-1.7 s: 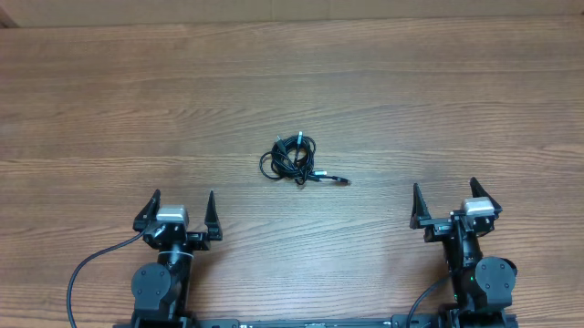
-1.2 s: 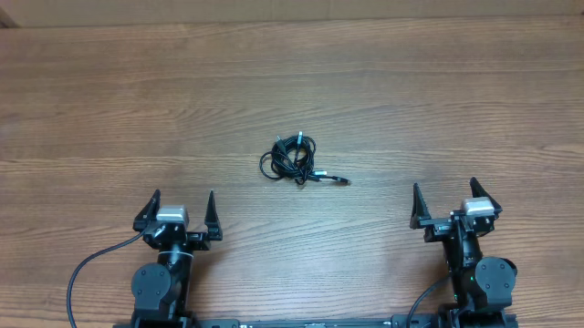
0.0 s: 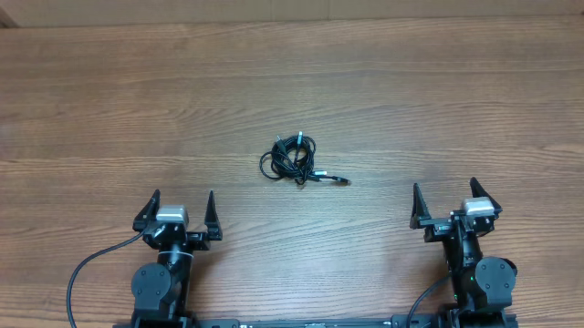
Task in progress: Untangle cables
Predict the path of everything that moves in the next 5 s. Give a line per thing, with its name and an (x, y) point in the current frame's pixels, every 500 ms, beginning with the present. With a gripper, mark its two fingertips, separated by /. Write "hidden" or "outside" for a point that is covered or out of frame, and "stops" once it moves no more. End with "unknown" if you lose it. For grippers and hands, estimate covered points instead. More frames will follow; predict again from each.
robot's left gripper: (161, 192)/(210, 192) (164, 192)/(213, 194) (143, 188)/(203, 197) (185, 160)/(234, 177) (230, 163)/(265, 164) (249, 185)/(267, 147) (248, 185)/(267, 149) (208, 194)/(244, 172) (229, 173)/(236, 169) (263, 169)/(269, 168) (261, 165)/(270, 163)

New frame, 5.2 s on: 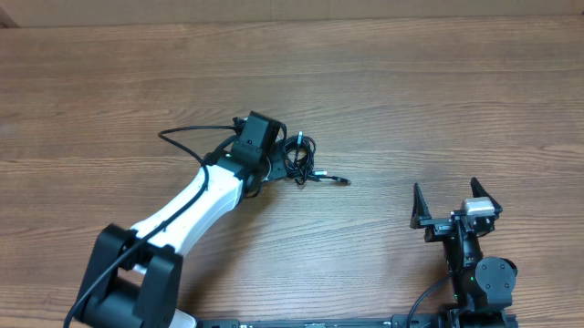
robot's left gripper: (265, 163)/(272, 161) (270, 160)/(280, 157) (277, 157)/(277, 157) (275, 154)/(275, 154) (281, 154)/(281, 154) (282, 152)/(282, 152) (284, 151)/(284, 151) (284, 152)/(284, 152) (281, 159)/(285, 159) (278, 163)/(285, 163) (276, 160)/(282, 161)
robot's right gripper: (421, 184)/(471, 181) (421, 184)/(471, 181) (421, 184)/(471, 181) (404, 189)/(440, 182) (398, 157)/(430, 160) (351, 157)/(351, 157) (311, 173)/(318, 178) (316, 172)/(316, 172) stops

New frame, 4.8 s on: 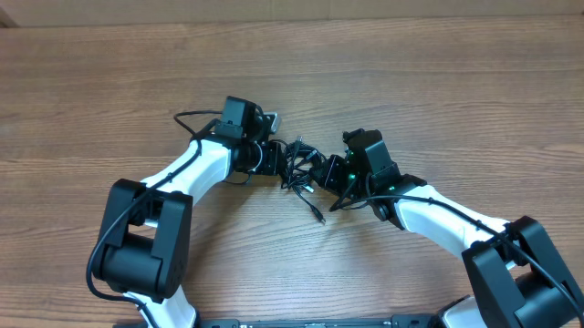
black cable bundle: (300, 169) (300, 169) (301, 169) (302, 169) (300, 170) (300, 173) (311, 180) (313, 180) (312, 180) (308, 179) (304, 177)
robot's left gripper: (278, 163)/(285, 163) (275, 156)/(281, 156) (284, 155)/(292, 155) (284, 158)/(293, 158) (284, 158)/(285, 158) (290, 160)/(290, 160) (305, 165)/(305, 165) (306, 165)/(306, 165) (306, 165)/(306, 165) (307, 165)/(307, 165) (306, 159)/(306, 159)
robot's right gripper: (313, 172)/(316, 173) (313, 170)/(318, 173) (313, 170)/(318, 173) (313, 170)/(318, 173) (310, 167)/(318, 172) (303, 149)/(305, 150) (330, 145)/(330, 145) (336, 157)/(336, 157) (327, 167)/(327, 167) (319, 173)/(319, 173) (315, 176)/(315, 176)

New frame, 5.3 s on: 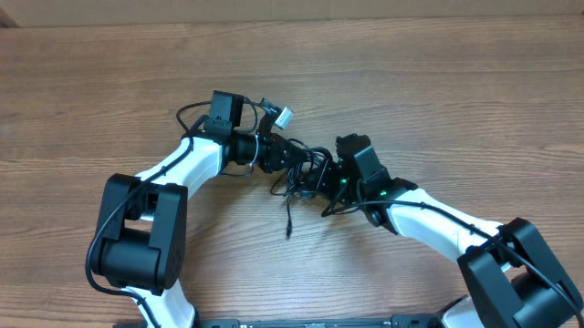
black cable bundle: (302, 177) (304, 177) (297, 171) (296, 172) (304, 178) (305, 179) (296, 179) (298, 179) (300, 177) (305, 181) (312, 187)
robot's left gripper: (306, 156)/(306, 156) (306, 155)/(307, 155) (290, 150)/(291, 150) (289, 152)/(289, 152) (308, 159)/(308, 159) (312, 162)/(312, 162) (312, 161)/(312, 161) (310, 159)/(311, 159) (308, 156)/(308, 157) (310, 160)/(310, 160) (317, 166)/(317, 167)
robot's right gripper: (307, 178)/(307, 178) (305, 161)/(306, 162) (296, 176)/(302, 179) (311, 169)/(312, 170) (325, 172)/(325, 172) (319, 179)/(319, 179) (300, 177)/(300, 177) (310, 170)/(311, 170) (319, 166)/(328, 171) (334, 145)/(342, 150) (340, 162)/(349, 170)

